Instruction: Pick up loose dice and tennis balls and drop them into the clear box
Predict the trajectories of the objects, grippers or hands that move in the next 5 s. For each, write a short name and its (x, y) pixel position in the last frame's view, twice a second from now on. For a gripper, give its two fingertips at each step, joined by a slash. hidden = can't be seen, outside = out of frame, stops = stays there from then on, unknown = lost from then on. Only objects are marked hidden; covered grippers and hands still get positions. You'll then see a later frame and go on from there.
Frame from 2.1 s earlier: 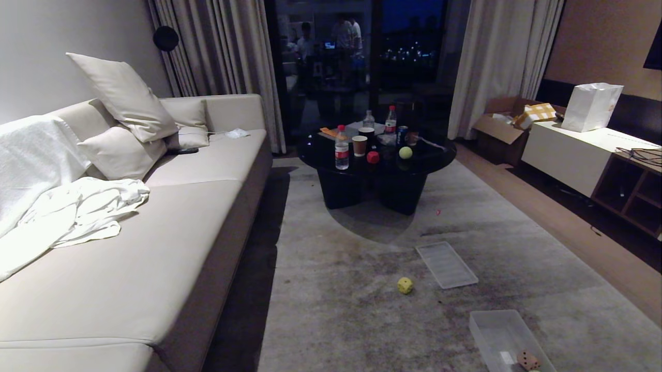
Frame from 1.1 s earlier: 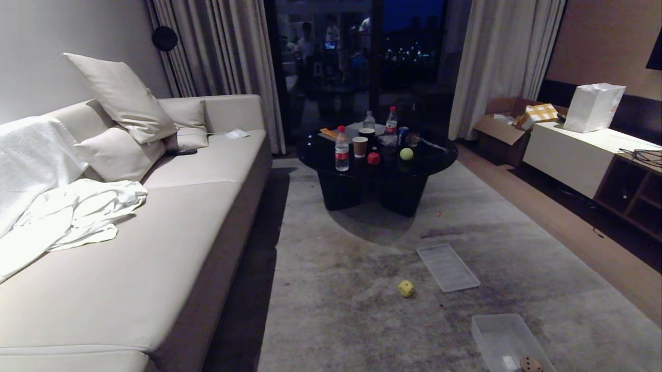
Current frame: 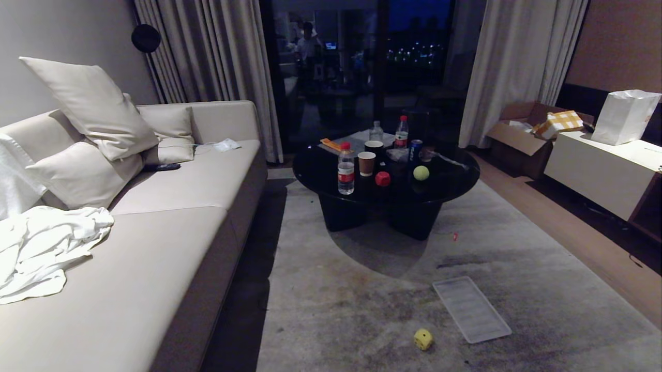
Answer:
yellow die: (423, 339) (424, 339) (424, 333) (424, 318) (425, 303) (427, 289) (429, 274) (432, 261) (437, 249) (442, 237) (448, 225)

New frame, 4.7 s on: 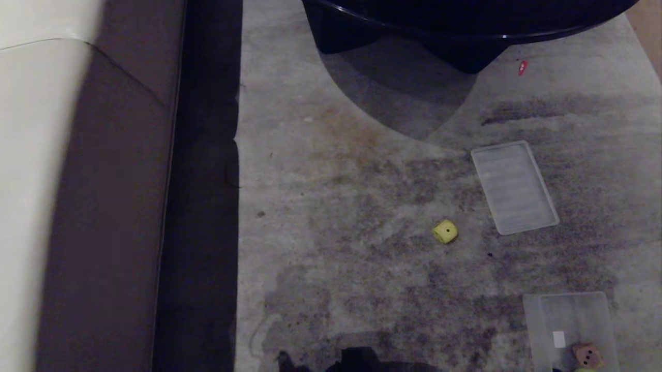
yellow die: (445, 231) (451, 220) stops
brown die: (588, 356) (593, 347) stops
robot's right gripper: outside outside outside outside (544, 263)/(545, 263) (496, 250)/(497, 250) (473, 250)/(496, 247) (445, 238)/(475, 232) (448, 238)/(479, 223) (438, 229)/(468, 213) (435, 229)/(464, 212)

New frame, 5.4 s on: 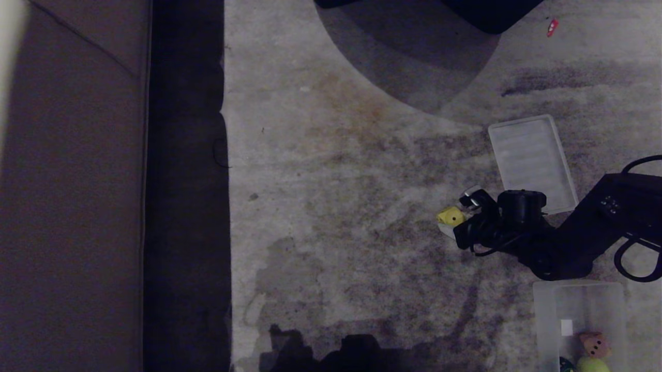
yellow die: (451, 219) (463, 224) (507, 239) (573, 297) (640, 355) hidden hidden hidden hidden hidden hidden
robot's right gripper: (441, 227)/(459, 216) (455, 231)/(471, 222) (499, 246)/(520, 241) (597, 312)/(628, 311) outside outside outside outside stops

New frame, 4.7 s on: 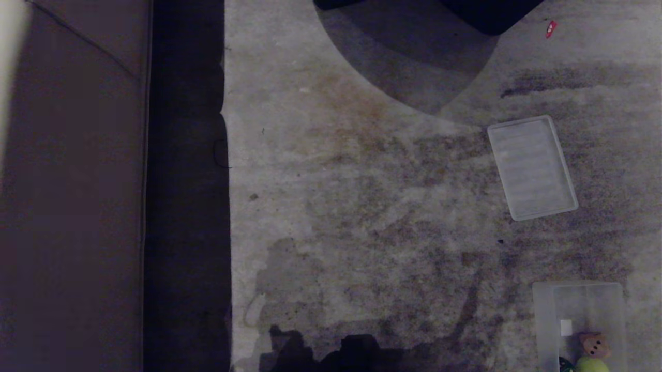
brown die: (594, 344) (589, 352) (585, 361) (580, 368) hidden hidden hidden hidden hidden hidden hidden

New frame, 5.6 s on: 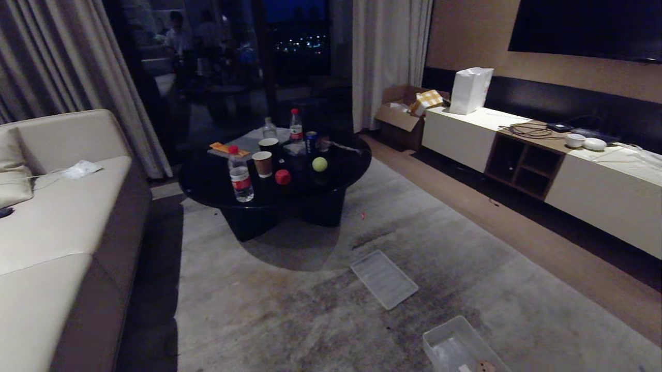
brown die: (486, 368) (429, 342) (407, 334) (393, 331) (382, 327) (382, 312) (382, 298) (382, 284) (384, 270) (385, 257) (386, 244)

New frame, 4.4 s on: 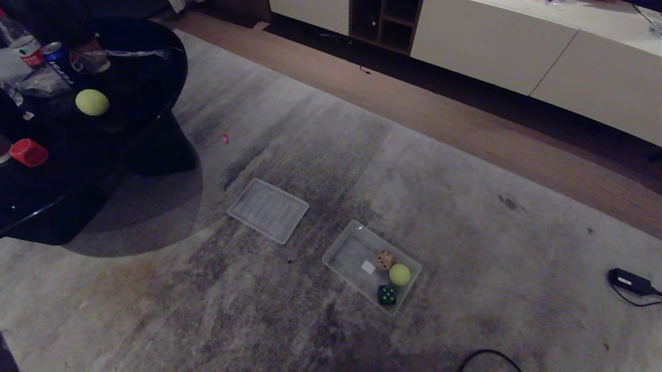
yellow die: hidden hidden hidden hidden hidden hidden (633, 334) (543, 247) (427, 206) (396, 202) (361, 185)
brown die: (385, 259) (386, 246) (388, 234) (392, 221) (397, 211) (398, 208) (398, 208) (398, 208) (398, 208) (398, 208) (390, 210)
robot's right gripper: outside outside outside outside outside outside (647, 337)/outside (527, 235)/(550, 245) (420, 201)/(437, 211) (390, 199)/(406, 207) (387, 198)/(413, 210)

